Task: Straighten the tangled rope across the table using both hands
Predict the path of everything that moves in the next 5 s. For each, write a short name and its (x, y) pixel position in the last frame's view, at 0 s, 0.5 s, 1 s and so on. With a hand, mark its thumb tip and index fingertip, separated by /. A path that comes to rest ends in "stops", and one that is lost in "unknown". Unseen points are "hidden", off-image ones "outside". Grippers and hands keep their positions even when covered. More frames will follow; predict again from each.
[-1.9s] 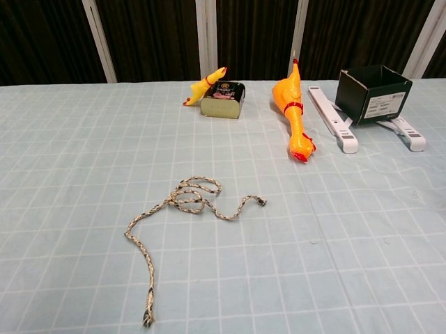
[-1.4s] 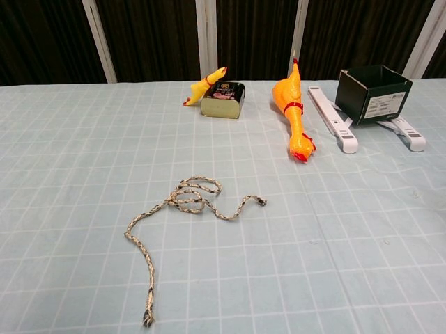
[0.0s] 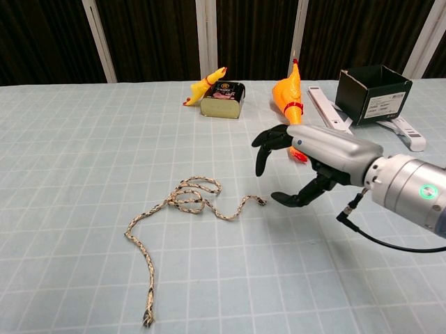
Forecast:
right robot hand: (273, 196)/(259, 174) (261, 207)/(251, 190) (254, 212)/(246, 196) (247, 212)/(240, 197) (243, 211)/(237, 198) (239, 212)/(235, 201) (240, 213)/(236, 203) (243, 213)/(239, 203) (242, 212)/(239, 205) (245, 212)/(243, 207) (255, 205)/(252, 200)

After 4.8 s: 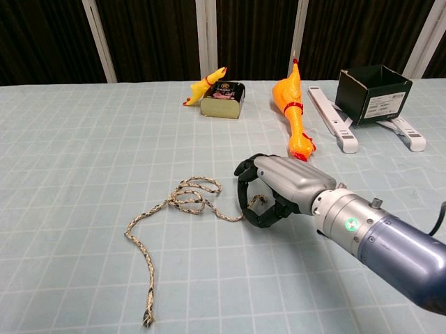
beige braided rope: (184, 216) (196, 215) (205, 215) (205, 215) (208, 214) (211, 214) stops
left robot hand: outside outside outside (17, 236)/(65, 205) (67, 250)/(104, 229) (118, 266)/(142, 255) (138, 268)/(156, 259) (146, 270)/(166, 261) (153, 269)/(171, 260) (157, 269)/(172, 261) (158, 270)/(166, 265)
right robot hand: (247, 212)/(244, 207) (266, 194)/(264, 189) (279, 190)/(277, 185) (279, 190)/(277, 185) (283, 187)/(280, 182) (288, 183)/(285, 179) (289, 183)/(287, 178) (290, 181)/(287, 176) stops

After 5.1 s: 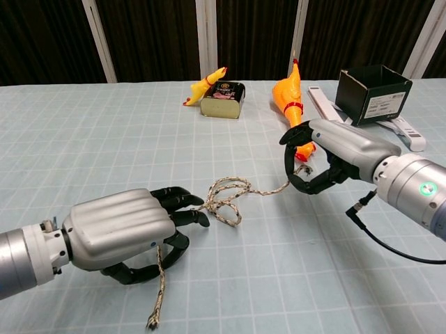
beige braided rope: (214, 213) (221, 205) (198, 188) (199, 178) (208, 167) (213, 164) (215, 163) (220, 172) (227, 179) (227, 191) (225, 204)
left robot hand: (157, 270)/(164, 266) (127, 239)/(133, 234) (39, 186)/(45, 179) (0, 158)/(0, 152) (0, 160)/(0, 154) (0, 167)/(0, 161) (0, 167)/(0, 161) (0, 180)/(0, 173) (0, 191)/(0, 184) (0, 196)/(3, 185) (0, 196)/(4, 174)
right robot hand: (293, 179)/(290, 174) (307, 164)/(304, 159) (341, 156)/(337, 151) (381, 149)/(378, 144) (416, 144)/(414, 139) (439, 149)/(436, 144) (445, 153)/(444, 148) (445, 162)/(445, 157) (445, 169)/(445, 164) (445, 179)/(445, 169) (445, 183)/(445, 163)

